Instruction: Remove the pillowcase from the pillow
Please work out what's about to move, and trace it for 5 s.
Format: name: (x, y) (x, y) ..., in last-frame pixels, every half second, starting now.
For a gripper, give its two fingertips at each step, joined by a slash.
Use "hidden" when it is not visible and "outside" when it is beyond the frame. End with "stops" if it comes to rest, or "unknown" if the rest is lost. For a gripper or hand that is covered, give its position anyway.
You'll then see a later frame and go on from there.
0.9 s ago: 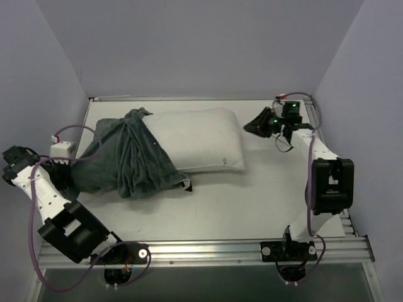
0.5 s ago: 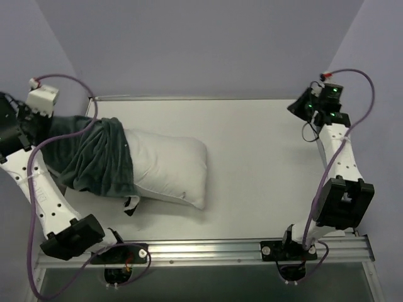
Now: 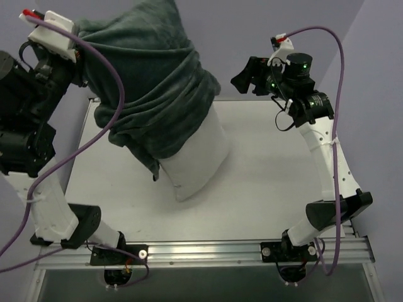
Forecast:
white pillow: (178, 131) (176, 144) (170, 172) (167, 189) (166, 189) (199, 149) (158, 141) (169, 142) (169, 147) (180, 140) (216, 140)
dark green pillowcase: (151, 85) (166, 100) (158, 125) (149, 143) (140, 153) (163, 145) (125, 143) (137, 141) (135, 141) (143, 139) (164, 142)
robot's left gripper: (89, 40)/(89, 40) (126, 47)/(126, 47) (118, 57)/(118, 57) (117, 88)/(117, 88) (102, 111)/(102, 111) (93, 121)/(93, 121) (66, 124)/(66, 124) (73, 120)/(73, 120) (77, 124)/(77, 124) (76, 126)/(76, 126) (82, 136)/(82, 136)
robot's right gripper: (231, 80)/(250, 80) (215, 71)/(235, 67) (201, 108)/(222, 103) (174, 195)/(197, 182) (168, 191)/(172, 189) (251, 136)/(252, 136) (265, 139)/(281, 141) (213, 155)/(234, 158) (200, 171)/(216, 178) (205, 159)/(206, 160) (304, 144)/(304, 147)

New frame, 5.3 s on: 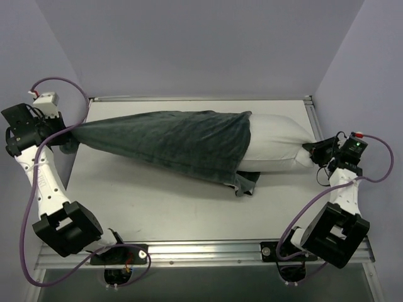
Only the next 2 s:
white pillow: (242, 142) (242, 148) (243, 152) (239, 154) (237, 155)
dark green pillowcase: (179, 145) (140, 140) (106, 147) (90, 160) (105, 167)
robot's left gripper: (69, 133)/(69, 133) (4, 102)/(4, 102) outside (69, 68)/(69, 68) (98, 109)/(118, 112)
robot's right gripper: (306, 145)/(307, 148) (312, 149)/(313, 152) (337, 145)/(339, 147) (316, 129)/(318, 131) (298, 126)/(321, 137)

